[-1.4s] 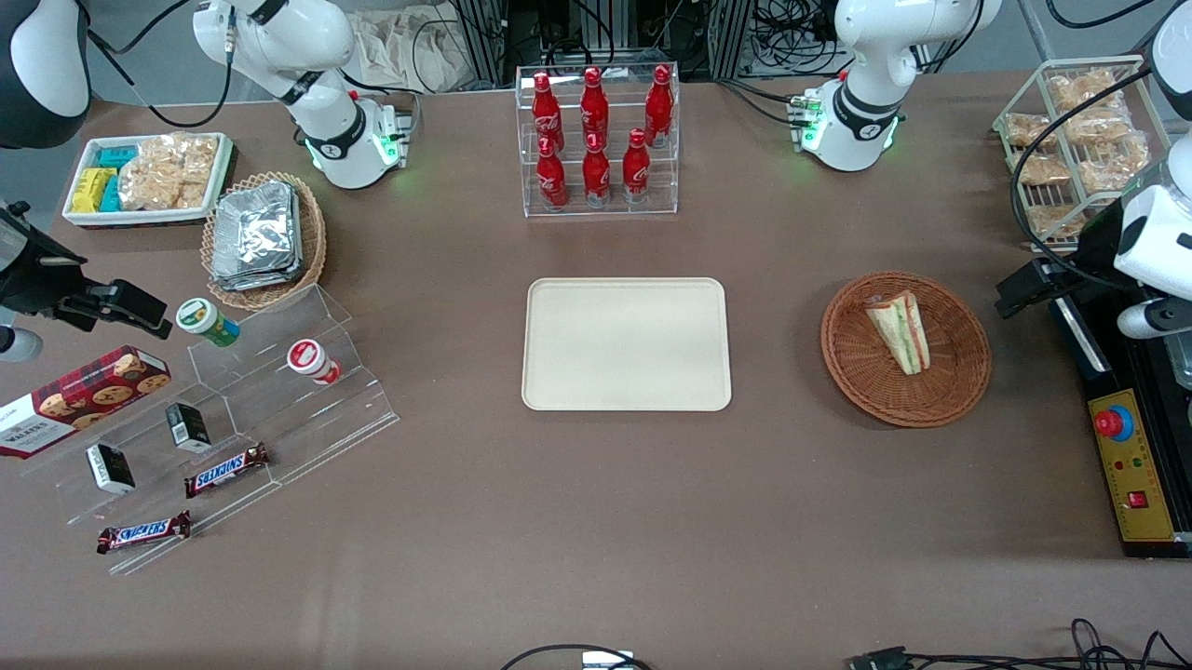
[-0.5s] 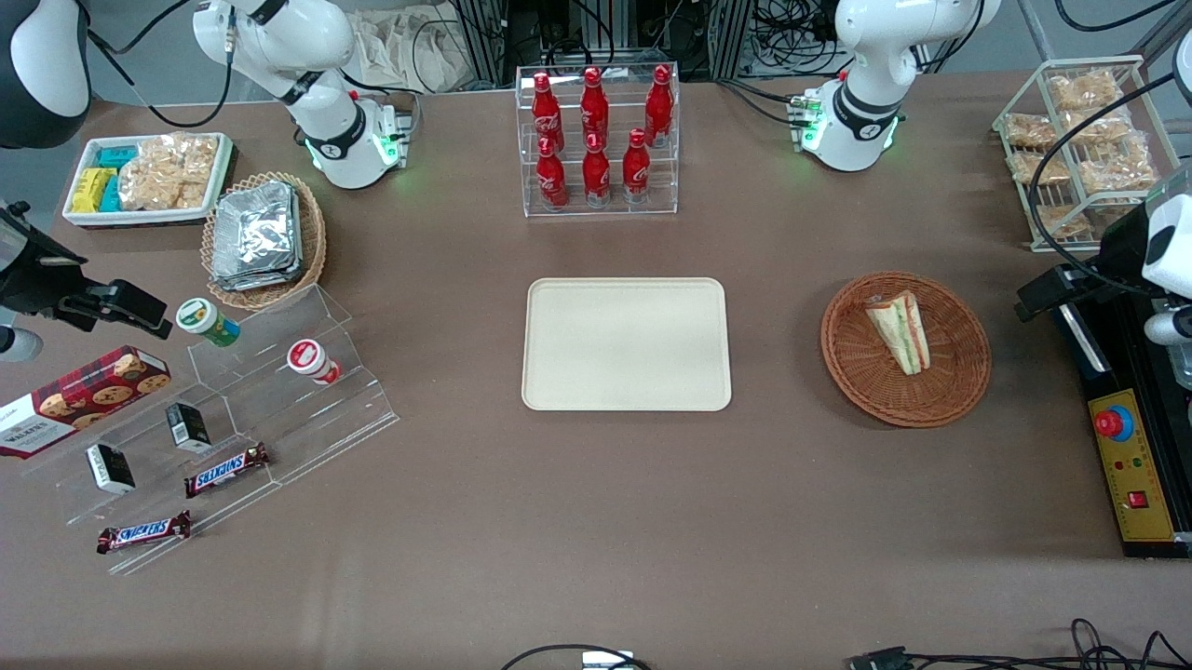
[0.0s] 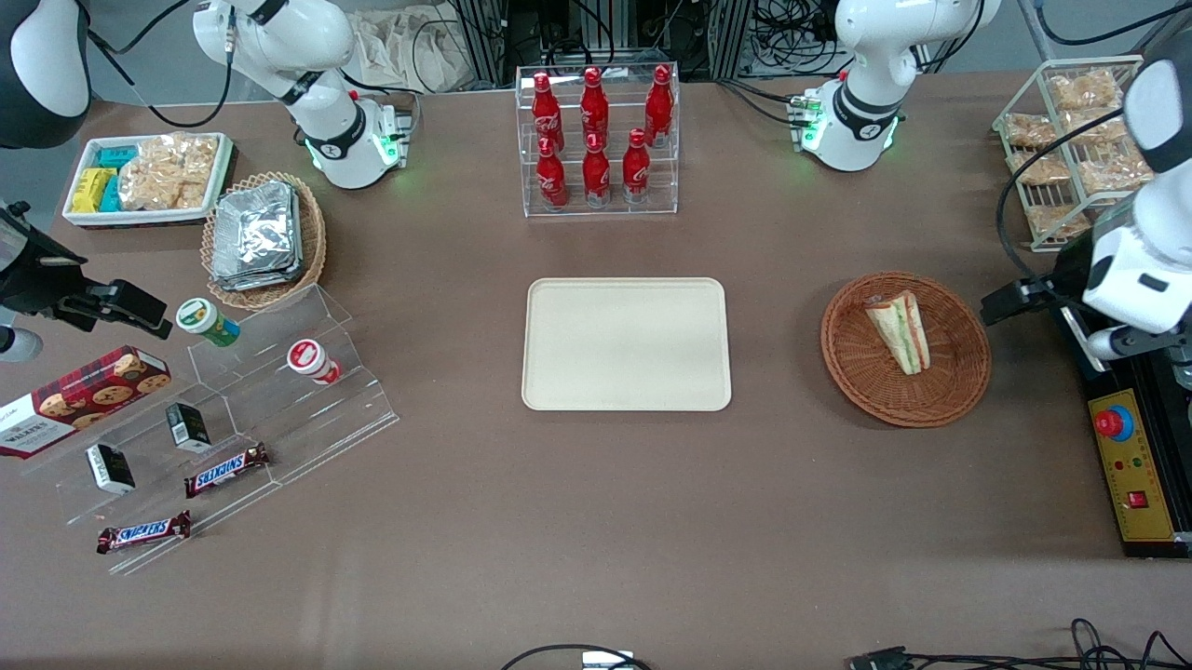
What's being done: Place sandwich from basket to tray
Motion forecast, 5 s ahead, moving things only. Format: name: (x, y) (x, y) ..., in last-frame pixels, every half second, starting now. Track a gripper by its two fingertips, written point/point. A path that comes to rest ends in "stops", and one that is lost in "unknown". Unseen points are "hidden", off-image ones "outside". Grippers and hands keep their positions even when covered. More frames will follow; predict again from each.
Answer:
wrapped triangular sandwich: (900, 331) (900, 331) (900, 331) (900, 331) (900, 331) (904, 323) (928, 307) (895, 322) (814, 324) hidden (713, 348)
gripper: (988, 319)/(1054, 302) (944, 334)/(999, 317) (907, 336)/(955, 324) (888, 326)/(933, 317) (886, 335)/(923, 329) (900, 331)/(911, 329) (933, 303)/(944, 301) (924, 337)/(937, 334) (768, 338)/(781, 335) (700, 359)/(714, 358) (703, 348)/(718, 348)

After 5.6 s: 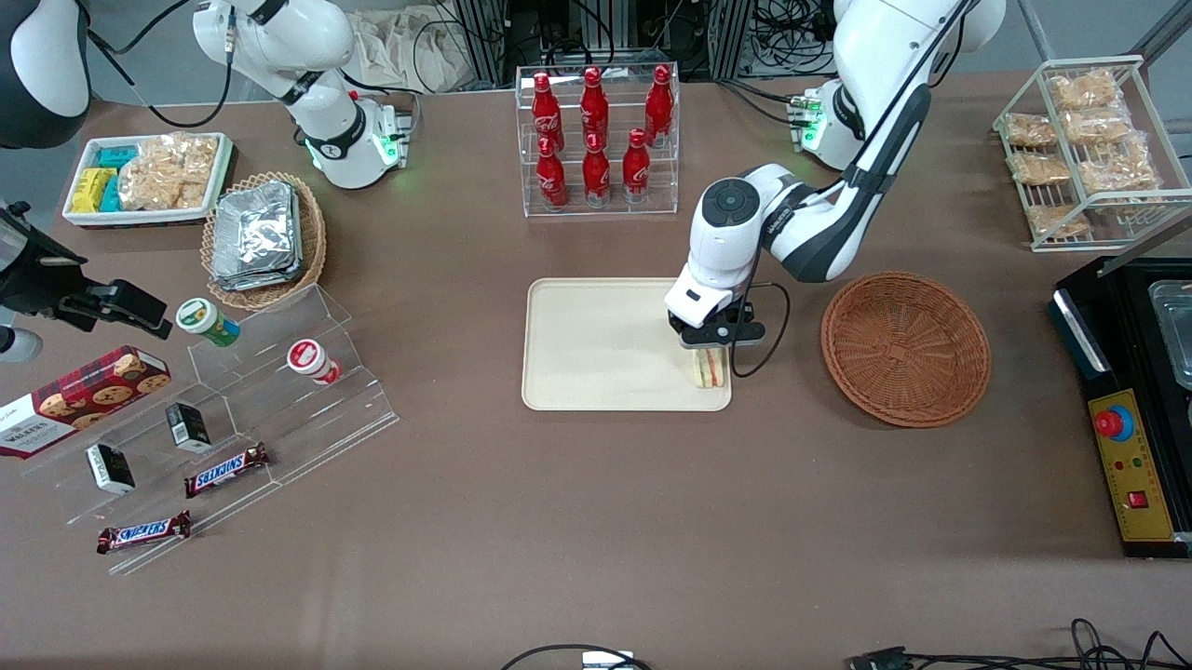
gripper: (695, 342)/(716, 340) (693, 344)/(734, 335) (723, 339)/(781, 318) (843, 366)/(904, 341) (897, 376)/(966, 362) (976, 387)/(1046, 371) (1002, 319)/(1072, 300) (968, 293)/(1041, 278) (972, 299)/(1045, 283) (920, 300)/(992, 287) (857, 295)/(926, 285)

